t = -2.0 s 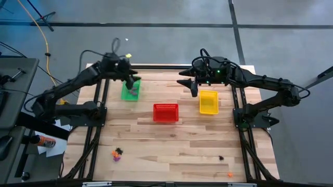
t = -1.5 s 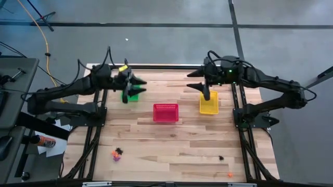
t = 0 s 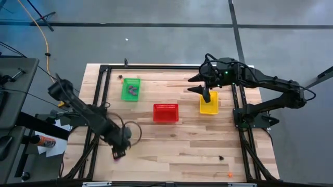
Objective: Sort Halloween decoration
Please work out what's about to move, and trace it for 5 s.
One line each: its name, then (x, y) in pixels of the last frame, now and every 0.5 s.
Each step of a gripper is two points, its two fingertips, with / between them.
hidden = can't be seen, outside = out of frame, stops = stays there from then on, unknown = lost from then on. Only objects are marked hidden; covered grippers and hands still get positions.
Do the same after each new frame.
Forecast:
purple toy spider: (117, 158) hidden hidden hidden hidden hidden hidden (156, 92) (161, 87) (165, 83) (163, 78)
robot's left gripper: (118, 144)/(119, 150) (114, 156)/(116, 162) (116, 154)/(117, 160) (115, 153)/(116, 159) (116, 159)/(118, 165) (118, 159)/(119, 164) (118, 162)/(118, 162) (142, 113)/(142, 114) (165, 84)/(165, 84) stops
robot's right gripper: (188, 89)/(189, 81) (188, 88)/(189, 80) (188, 87)/(189, 79) (188, 87)/(189, 79) (187, 87)/(188, 79) (184, 88)/(185, 80) (184, 87)/(185, 79) (184, 88)/(184, 79) (180, 85)/(180, 77) (177, 84)/(178, 75) (177, 84)/(178, 75)

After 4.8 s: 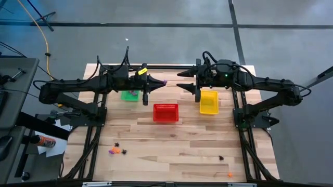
purple toy spider: (165, 83) (161, 74) hidden hidden hidden hidden hidden (132, 85) hidden hidden hidden
robot's left gripper: (165, 83)/(165, 83) (152, 70)/(152, 70) (131, 84)/(131, 84) (130, 85)/(130, 85) (131, 85)/(131, 85) (130, 82)/(130, 83) (131, 75)/(131, 80) (146, 72)/(147, 76) (150, 82)/(149, 87) (151, 84)/(150, 90) (151, 85)/(150, 90)

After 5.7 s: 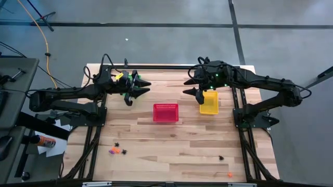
purple toy spider: (111, 152) (111, 152) (111, 152) (111, 152) hidden hidden (109, 152) (127, 132) (154, 100) (166, 88) (169, 89)
robot's left gripper: (151, 84)/(150, 89) (152, 91)/(152, 96) (120, 136)/(117, 141) (109, 145)/(107, 150) (110, 150)/(108, 154) (110, 149)/(109, 151) (105, 154)/(105, 154) (124, 142)/(124, 142) (156, 93)/(156, 93) (171, 89)/(171, 89) (170, 90)/(170, 90)

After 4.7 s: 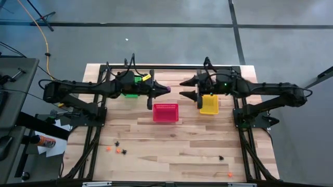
purple toy spider: (169, 89) (169, 89) (169, 89) (169, 89) (168, 88) (168, 87) (168, 87) (163, 82) (143, 70) (133, 72) hidden
robot's left gripper: (170, 90)/(170, 90) (170, 90)/(170, 90) (170, 90)/(170, 90) (170, 90)/(170, 90) (170, 88)/(170, 88) (170, 88)/(170, 88) (170, 88)/(170, 88) (168, 88)/(168, 88) (136, 59)/(137, 59) (131, 78)/(131, 78) (130, 85)/(130, 85)

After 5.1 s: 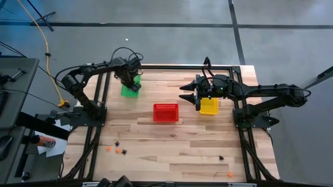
robot's left gripper: (130, 87)/(130, 87) (131, 89)/(131, 89) (129, 87)/(132, 89) (139, 73)/(143, 75) (149, 71)/(150, 76) (156, 88)/(156, 94) (157, 87)/(158, 94) (157, 85)/(158, 92) stops
robot's right gripper: (179, 96)/(180, 89) (179, 96)/(180, 89) (179, 96)/(180, 89) (179, 96)/(180, 89) (179, 96)/(180, 89) (179, 96)/(180, 89) (179, 96)/(180, 89) (187, 117)/(188, 114) (223, 166)/(228, 162) (225, 174)/(232, 172) (228, 176)/(235, 173)

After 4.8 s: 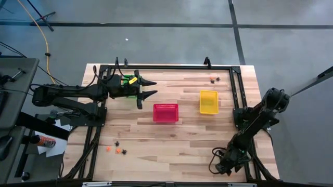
orange toy spider: (230, 175) hidden hidden hidden (192, 138) (178, 105) (173, 96) (171, 95) hidden hidden hidden
robot's left gripper: (157, 84)/(158, 91) (157, 84)/(158, 90) (157, 84)/(158, 90) (153, 80)/(155, 87) (151, 79)/(152, 84) (150, 77)/(151, 82) (152, 85)/(152, 91) (152, 87)/(152, 93) (149, 80)/(150, 86) (141, 72)/(142, 79) (142, 73)/(142, 80)
robot's right gripper: (229, 175)/(236, 172) (228, 175)/(234, 173) (231, 174)/(231, 174) (226, 173)/(226, 173) (199, 148)/(199, 148) (176, 99)/(176, 99) (172, 91)/(172, 91) (171, 92)/(171, 92) (166, 97)/(166, 97) (160, 108)/(160, 108) (163, 111)/(163, 111)

